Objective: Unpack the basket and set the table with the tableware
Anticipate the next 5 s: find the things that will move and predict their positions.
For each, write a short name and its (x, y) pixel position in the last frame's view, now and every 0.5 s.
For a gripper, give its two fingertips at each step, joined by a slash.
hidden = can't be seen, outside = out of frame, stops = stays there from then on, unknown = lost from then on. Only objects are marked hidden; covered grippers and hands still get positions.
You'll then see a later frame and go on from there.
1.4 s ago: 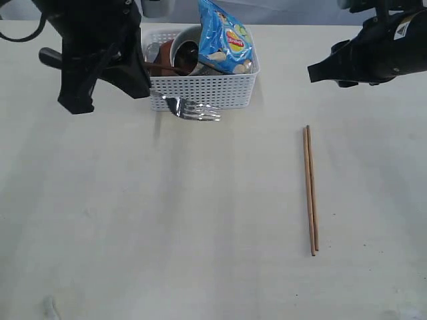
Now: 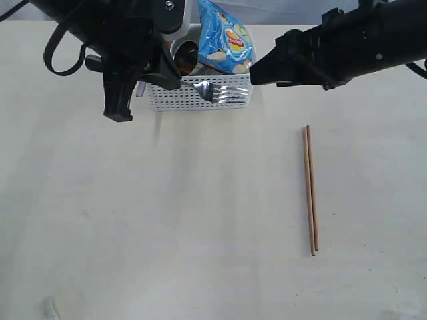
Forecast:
silver metal fork: (188, 85) (193, 77) (198, 69) (204, 61) (222, 47) (240, 32) hidden hidden hidden hidden (194, 44)
robot's left gripper: (176, 84)/(176, 86) (202, 78)/(201, 80) (212, 63)/(212, 66) (213, 62)/(213, 65) (212, 61)/(211, 68) (216, 19)/(239, 55) (228, 10)/outside (211, 3)/outside outside outside outside
robot's right gripper: (250, 80)/(277, 82) (254, 75)/(279, 83) (246, 69)/(267, 79) (258, 74)/(259, 74) (257, 74)/(258, 74) (277, 59)/(277, 59) outside outside outside outside outside

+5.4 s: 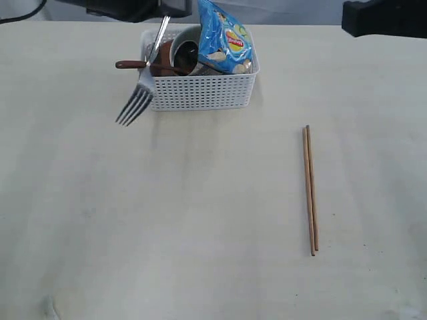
silver metal fork: (149, 67) (60, 87) (101, 129) (137, 169) (146, 181) (146, 186) (142, 182) (144, 179) stops
robot's left gripper: (191, 11)/(192, 11) (107, 33)/(108, 33) (138, 76)/(139, 76) (165, 122)/(165, 123) (160, 139)/(161, 139) (158, 143)/(159, 143) (153, 139)/(154, 140) (146, 137)/(160, 145) (158, 126)/(175, 136) (215, 91)/(215, 91) (214, 20)/(214, 20)
robot's right gripper: outside outside (375, 23)/(417, 12) (374, 38)/(415, 27) (373, 40)/(415, 30) (374, 39)/(415, 30) (374, 39)/(415, 30) (396, 19)/outside (394, 28)/outside (389, 28)/outside (387, 28)/outside

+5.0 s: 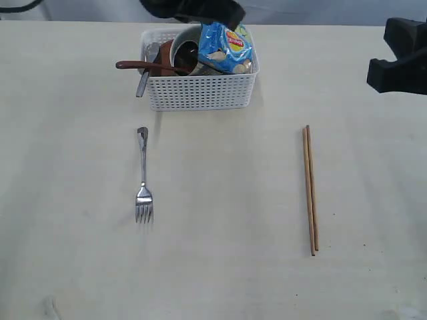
robot's left gripper: (214, 20)/(214, 20) (148, 9)/(148, 9) outside outside (66, 15)/(66, 15) (64, 14)/(64, 14) (113, 5)/(115, 5) outside (155, 25)/(164, 47) (155, 44)/(161, 68) (160, 51)/(166, 73)
robot's right gripper: (387, 28)/outside (323, 39)/(360, 28) (256, 18)/(285, 8) outside outside (276, 38)/(297, 34) (286, 15)/(309, 10) (291, 62)/(312, 53) (291, 61)/(312, 53) (287, 58)/(308, 51) (287, 58)/(308, 51)

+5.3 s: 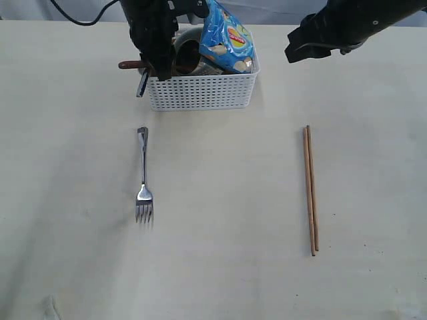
red-brown wooden spoon: (173, 67) (171, 60) (164, 46) (150, 21) (169, 45) (224, 113) (268, 177) (288, 205) (297, 207) (293, 207) (292, 207)
robot's left gripper: (161, 57)/(166, 76) (163, 64)/(164, 69) (152, 51)/(153, 55) (139, 27)/(141, 32) (144, 19)/(146, 25) (248, 102)/(241, 106) (270, 161)/(263, 162) (287, 185)/(281, 186) (300, 190)/(293, 191) (297, 191)/(291, 192) (306, 190)/(285, 191)
robot's right gripper: (286, 58)/(307, 51) (285, 55)/(307, 48) (285, 53)/(307, 47) (287, 57)/(307, 50) (377, 82)/(400, 74) (387, 77)/(412, 73) (386, 74)/(411, 69) (382, 70)/(407, 67) stops

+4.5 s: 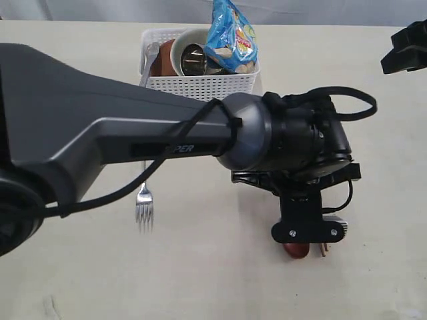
robot's left gripper: (297, 191)/(291, 192) (306, 190)/(285, 191) (296, 152)/(273, 157) outside/(238, 29) outside/(136, 8) (136, 43)/(167, 54) (141, 53)/(173, 63) (129, 79)/(161, 90) (127, 89)/(159, 100) (139, 90)/(151, 94) (141, 91)/(148, 93)
robot's right gripper: (381, 69)/(406, 66) (381, 69)/(405, 66) (380, 69)/(405, 66) (375, 59)/(399, 59) (373, 56)/(397, 56) stops

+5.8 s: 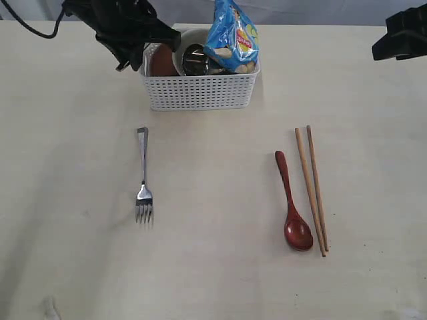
silver table knife: (149, 44) (174, 20) (202, 40) (230, 72) (259, 103) (262, 103) (265, 103) (267, 101) (270, 100) hidden hidden
robot's left gripper: (131, 63)/(138, 66) (138, 40)/(144, 44) (166, 53)/(169, 59) (174, 94)/(174, 103) (199, 108)/(198, 118) (192, 112)/(192, 122) (198, 111)/(198, 122) (198, 112)/(199, 122) (202, 114)/(204, 124) (207, 119)/(209, 129) (205, 111)/(211, 135)
robot's right gripper: (371, 55)/(395, 55) (351, 43)/(371, 40) (318, 77)/(324, 54) (262, 113)/(267, 59) (247, 109)/(259, 56) (249, 131)/(256, 94) (259, 120)/(272, 68) (294, 137)/(298, 75) (255, 152)/(253, 88) (237, 123)/(237, 106) (237, 118)/(238, 113)

